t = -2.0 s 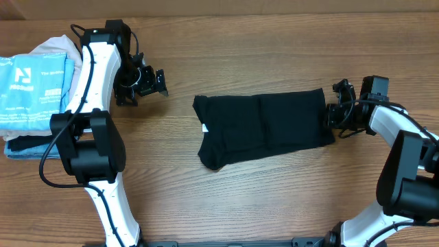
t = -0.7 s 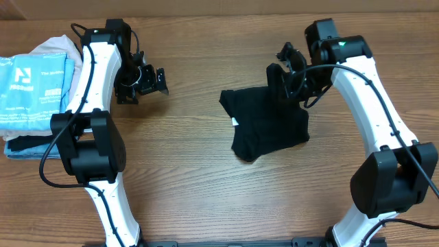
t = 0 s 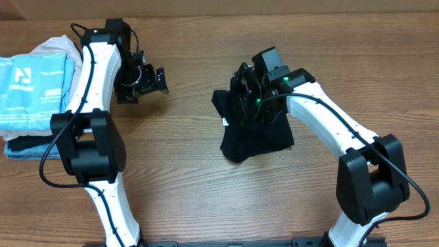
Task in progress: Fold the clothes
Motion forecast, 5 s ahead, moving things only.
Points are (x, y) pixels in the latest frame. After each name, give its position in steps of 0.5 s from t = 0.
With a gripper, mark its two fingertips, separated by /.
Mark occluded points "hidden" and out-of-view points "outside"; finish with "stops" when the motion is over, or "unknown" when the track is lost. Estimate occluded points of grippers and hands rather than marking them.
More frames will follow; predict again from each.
robot's left gripper: (138, 102)/(167, 92) (138, 102)/(167, 92) (184, 86)/(185, 86) (241, 88)/(241, 88) (231, 83)/(231, 83) (229, 86)/(229, 86) (233, 107)/(233, 107) (241, 140)/(241, 140) (226, 85)/(226, 85) (208, 109)/(240, 106) (220, 122)/(250, 118)
robot's right gripper: (238, 112)/(238, 112) (228, 116)/(237, 114) (263, 109)/(263, 109) (281, 99)/(281, 99) (278, 95)/(278, 95) (258, 146)/(258, 146) (268, 126)/(269, 126) (283, 128)/(283, 128) (279, 95)/(279, 95) (310, 82)/(311, 83) (315, 84)/(317, 84)

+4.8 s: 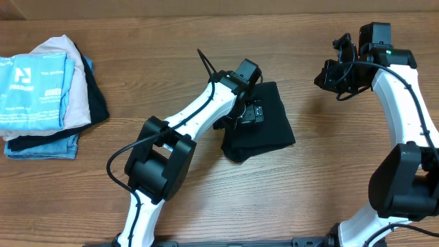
black t-shirt: (254, 121) (254, 121) (238, 109) (157, 61) (36, 61) (33, 62) (33, 83) (32, 89) stops
robot's left gripper: (225, 124)/(255, 118) (230, 123)/(244, 121) (230, 111)/(231, 111) (146, 43)/(148, 42) (15, 52)/(15, 50) (12, 58)/(12, 56) (22, 110)/(25, 101) (10, 89)/(11, 89) (21, 123)/(22, 123) (59, 62)/(85, 35) (96, 70)/(119, 46)
robot's right gripper: (315, 83)/(317, 83) (315, 85)/(317, 85) (302, 82)/(329, 88) stops

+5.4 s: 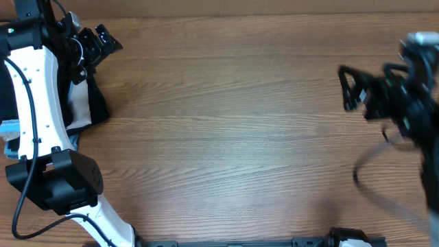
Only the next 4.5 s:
robot's left gripper: (95, 71)/(119, 47) (95, 71)/(119, 48) (95, 71)/(119, 48) (95, 71)/(119, 48) (95, 71)/(119, 48) (44, 64)/(83, 38) (99, 155)/(127, 135) (107, 139)/(141, 134) (113, 147)/(149, 144) (113, 146)/(149, 144)
robot's right gripper: (338, 73)/(382, 68) (351, 172)/(405, 157) (307, 143)/(343, 128) (311, 139)/(345, 138) stops

